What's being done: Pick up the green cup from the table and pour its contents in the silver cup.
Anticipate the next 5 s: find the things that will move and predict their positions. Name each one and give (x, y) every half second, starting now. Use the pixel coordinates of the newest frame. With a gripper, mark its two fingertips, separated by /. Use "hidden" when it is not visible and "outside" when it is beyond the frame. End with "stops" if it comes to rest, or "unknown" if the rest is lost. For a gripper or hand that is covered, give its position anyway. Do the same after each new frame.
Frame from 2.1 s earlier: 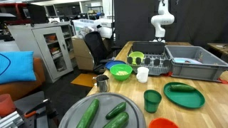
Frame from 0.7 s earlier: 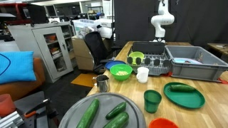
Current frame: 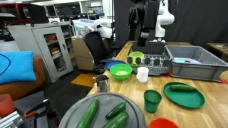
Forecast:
gripper: (143, 46)/(132, 41) (143, 47)/(133, 41) (142, 53)/(134, 44) (145, 69)/(135, 55) (142, 78)/(134, 62) (141, 79)/(134, 63) (145, 94)/(143, 77) (152, 97)/(154, 82) (152, 97)/(154, 81) (150, 99)/(152, 84) (153, 102)/(153, 86)

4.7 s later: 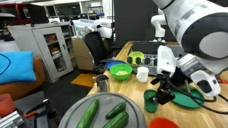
translucent green cup: (152, 101) (152, 101) (152, 101) (152, 102) (152, 102) (154, 99) (156, 92) (155, 85) (149, 84) (142, 82) (138, 79)
gripper: (151, 101)/(152, 86) (151, 105)/(152, 89) (148, 107)/(149, 92) (148, 110)/(149, 94) (147, 109)/(149, 96) (149, 108)/(150, 95) (155, 98)/(155, 86) (155, 91)/(152, 81) (148, 89)/(147, 80) (137, 86)/(138, 77) (137, 86)/(138, 77)

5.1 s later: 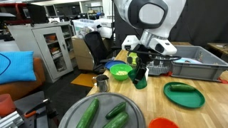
translucent green cup: (138, 79) (118, 71) (115, 71) (107, 71) (103, 70) (101, 69) stops
gripper: (136, 84)/(136, 75) (114, 74)/(117, 68) (112, 74)/(115, 68) (106, 74)/(110, 70) (96, 70)/(101, 69) (96, 70)/(102, 69) (98, 71)/(104, 71) (97, 70)/(103, 71) (98, 71)/(103, 71) (96, 69)/(102, 70) (96, 71)/(102, 74)

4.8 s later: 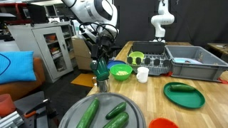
translucent green cup: (100, 69) (101, 69) (102, 69) (103, 69) (106, 68) (106, 68) (105, 69) (104, 68) (103, 68) (105, 68) (106, 68)
gripper: (96, 70)/(102, 72) (98, 69)/(103, 73) (98, 69)/(103, 73) (100, 69)/(105, 73) (104, 68)/(108, 73) (103, 68)/(107, 74) (103, 68)/(107, 74) (101, 67)/(106, 74) (100, 67)/(105, 74) (103, 67)/(108, 74) (105, 66)/(110, 74)

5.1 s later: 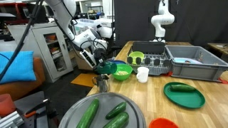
translucent green cup: (107, 68) (105, 67) (104, 67) (105, 66) (105, 65) (105, 64) (107, 65) (113, 67) (116, 68) stops
gripper: (104, 66)/(109, 74) (103, 66)/(108, 74) (102, 65)/(107, 73) (103, 63)/(108, 72) (103, 62)/(109, 71) (102, 61)/(108, 71) (103, 63)/(109, 72) (108, 68)/(114, 74) (114, 70)/(119, 71) (113, 72)/(118, 71) (113, 72)/(117, 71)

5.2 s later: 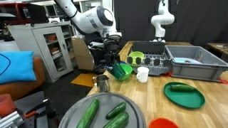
translucent green cup: (116, 70) (123, 72) (126, 76) (125, 75) (125, 80) stops
gripper: (114, 73)/(118, 71) (121, 76)/(125, 72) (122, 81)/(128, 73) (121, 79)/(127, 71) (120, 84)/(126, 76) (121, 84)/(128, 76) (120, 85)/(127, 77) (119, 85)/(129, 76) (121, 81)/(131, 72) (119, 76)/(128, 65) (110, 70)/(119, 59)

